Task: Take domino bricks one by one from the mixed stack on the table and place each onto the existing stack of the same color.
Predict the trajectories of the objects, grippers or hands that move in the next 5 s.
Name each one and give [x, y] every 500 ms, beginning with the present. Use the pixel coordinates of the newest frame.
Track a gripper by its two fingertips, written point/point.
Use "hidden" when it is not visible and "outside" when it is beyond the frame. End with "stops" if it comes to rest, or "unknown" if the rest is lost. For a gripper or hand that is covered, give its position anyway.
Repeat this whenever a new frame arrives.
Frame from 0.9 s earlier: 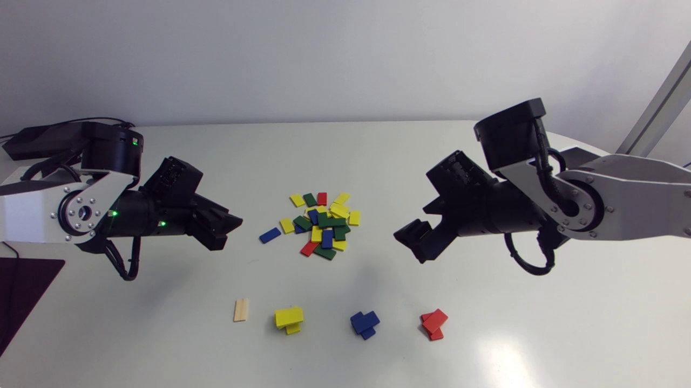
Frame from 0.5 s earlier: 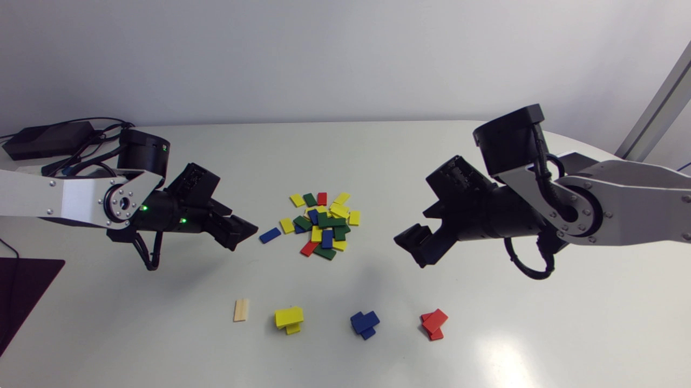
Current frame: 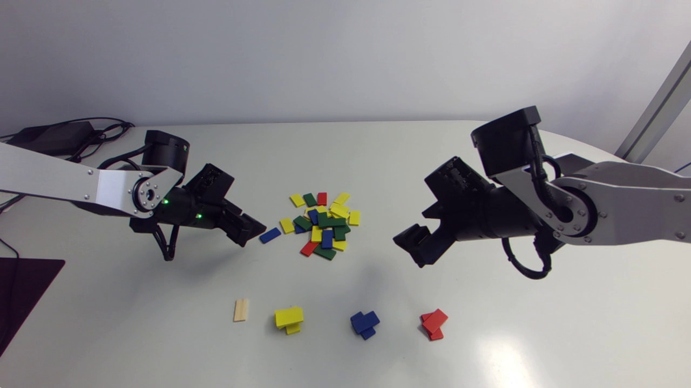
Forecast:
blue domino brick: [270, 235] [270, 235] [270, 235] [270, 235] [270, 235] [269, 235] [289, 241] [314, 249] [338, 256] [351, 271] [361, 288]
left gripper: [266, 226]/[266, 228] [273, 231]/[274, 234] [270, 234]/[275, 241] [269, 234]/[277, 242] [269, 232]/[276, 240] [268, 232]/[273, 239] [288, 237]/[292, 245] [314, 244]/[316, 252] [339, 251]/[341, 260] [352, 265]/[352, 276] [362, 281]/[361, 293]
right gripper: [421, 213]/[392, 238] [420, 214]/[392, 240] [420, 214]/[392, 240] [420, 214]/[392, 240] [420, 214]/[392, 240] [420, 214]/[392, 240] [412, 222]/[387, 251] [401, 231]/[381, 264] [391, 241]/[375, 278] [386, 247]/[373, 286] [383, 253]/[372, 292]

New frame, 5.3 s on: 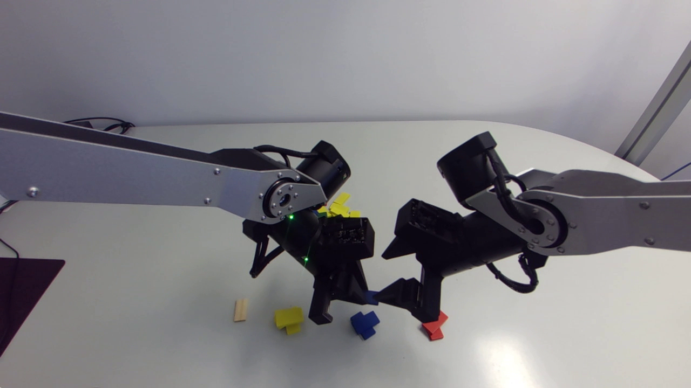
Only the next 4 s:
blue domino brick: [367, 297] [370, 306] [373, 314] [367, 319] stops
left gripper: [368, 291]/[366, 303] [371, 299]/[370, 311] [374, 307]/[374, 320] [369, 312]/[368, 324] [364, 315]/[363, 328] [364, 316]/[365, 332] [361, 311]/[363, 330] [344, 285]/[349, 312] [328, 259]/[335, 293]
right gripper: [381, 257]/[371, 296] [392, 256]/[382, 298] [404, 256]/[392, 300] [407, 257]/[394, 302] [406, 258]/[394, 304] [405, 260]/[393, 305] [403, 260]/[391, 305] [395, 265]/[384, 312] [388, 271]/[377, 318]

